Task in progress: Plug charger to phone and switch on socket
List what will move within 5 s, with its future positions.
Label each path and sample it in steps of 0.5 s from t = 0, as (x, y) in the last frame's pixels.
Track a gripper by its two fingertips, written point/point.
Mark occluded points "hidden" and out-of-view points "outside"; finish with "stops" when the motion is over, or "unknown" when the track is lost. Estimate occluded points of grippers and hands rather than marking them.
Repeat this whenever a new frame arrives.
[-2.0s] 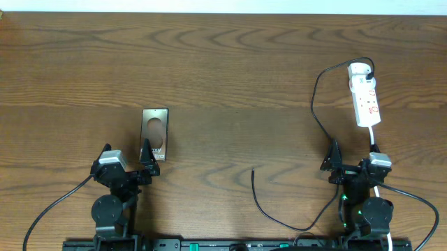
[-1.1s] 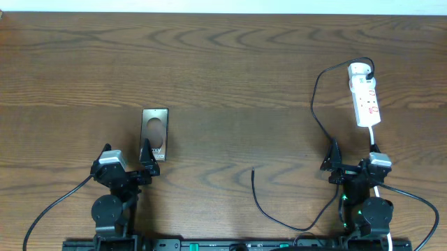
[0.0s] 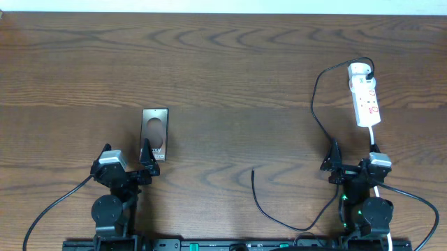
robot's left gripper: (113, 145)/(148, 141) (113, 145)/(148, 141) (113, 145)/(148, 141) (113, 145)/(148, 141) (110, 137)/(147, 134) (109, 91)/(147, 88) (125, 107)/(157, 103) (130, 110)/(162, 107) (133, 120)/(164, 119) (140, 121)/(171, 122) (140, 121)/(171, 122)

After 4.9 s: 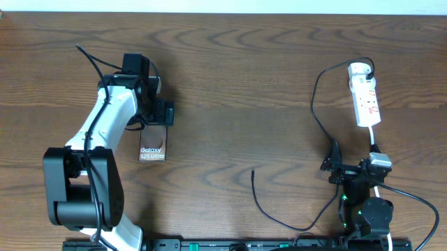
robot's left gripper: (140, 119)/(170, 120) (141, 125)/(171, 126) (142, 130)/(172, 131) (141, 134)/(171, 134) stops

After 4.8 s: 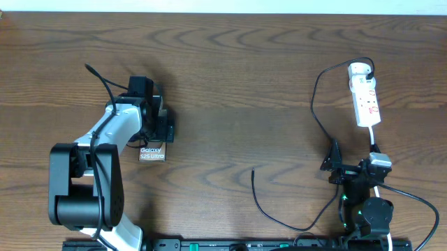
Galaxy S25 Ultra phone: (154, 135) (154, 135) (154, 135) (154, 135) (154, 135) (154, 135) (153, 125) (154, 113) (163, 107) (173, 106) (176, 106)
robot's left gripper: (142, 136)/(170, 137) (144, 136)/(168, 137) (145, 136)/(167, 136) (145, 136)/(167, 136) (145, 136)/(167, 136) (145, 136)/(167, 136) (145, 132)/(167, 133) (142, 110)/(167, 107) (162, 114)/(175, 95) (178, 117)/(175, 89) (182, 118)/(176, 89)

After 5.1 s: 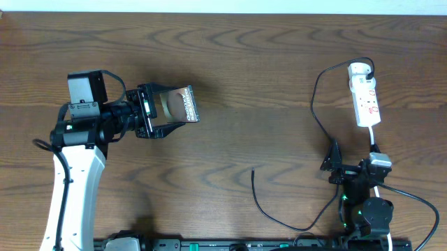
Galaxy S25 Ultra phone: (176, 106) (172, 106) (144, 122) (130, 131) (126, 135) (133, 131) (140, 128) (146, 125) stops
robot's left gripper: (182, 118)/(176, 89) (175, 116)/(173, 89) (139, 128)/(149, 105) (113, 142)/(126, 120) (114, 142)/(127, 119) (125, 136)/(135, 113) (140, 139)/(139, 114) (145, 139)/(141, 113) (148, 137)/(144, 112) stops
robot's right gripper: (335, 139)/(372, 145) (335, 139)/(372, 145) (335, 139)/(372, 145) (335, 139)/(372, 145) (332, 135)/(370, 137) (289, 68)/(312, 63) (224, 71)/(226, 80) (174, 110)/(178, 113) (170, 112)/(175, 114) (164, 114)/(176, 115) (155, 126)/(167, 123)

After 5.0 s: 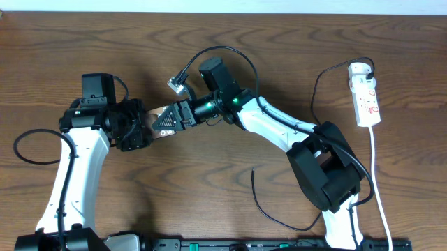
Galaxy S25 Ultra phone: (149, 125) (154, 126) (154, 126) (155, 126) (155, 126) (155, 126) (155, 128) (155, 130) (156, 129) (183, 96) (192, 55)
robot's left gripper: (149, 137)/(145, 112) (154, 138)/(151, 113) (155, 138)/(152, 112) (156, 138)/(152, 112) (156, 138)/(153, 113) (156, 138)/(153, 113) (156, 138)/(153, 113) (153, 123)/(153, 122) (157, 138)/(153, 107) (147, 129)/(140, 96) (140, 112)/(137, 81)
robot's right gripper: (155, 126)/(167, 123) (151, 128)/(165, 123) (154, 125)/(163, 122) (156, 124)/(162, 123) (155, 126)/(159, 124) (155, 127)/(157, 126) (156, 126)/(157, 126) (157, 129)/(157, 129) (158, 127)/(158, 127) (188, 94)/(188, 94) (200, 53)/(200, 54)

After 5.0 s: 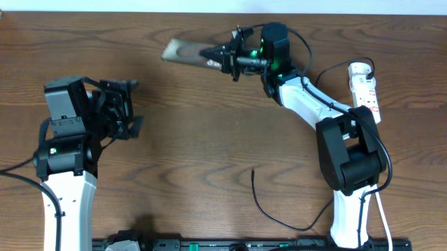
Galaxy S25 Ultra phone: (192, 55) (168, 59) (158, 69) (149, 68) (149, 64) (149, 61) (149, 61) (149, 61) (149, 62) (122, 64) (93, 72)
robot's left gripper: (140, 112)/(137, 81) (131, 81)/(129, 52) (131, 69)/(126, 40) (128, 65)/(127, 40) (132, 62)/(133, 41) (136, 61)/(136, 45) (136, 53)/(135, 49) (136, 52)/(136, 50) (136, 53)/(136, 51) (121, 53)/(121, 52) (65, 67)/(64, 66)
robot's right gripper: (200, 53)/(200, 54) (176, 58)/(176, 58) (162, 68)/(162, 69) (155, 67)/(155, 68) (156, 63)/(156, 63) (157, 61)/(157, 62) (157, 62)/(157, 62) (157, 62)/(157, 62) (157, 53)/(157, 68) (157, 45)/(157, 75) (174, 47)/(179, 71)

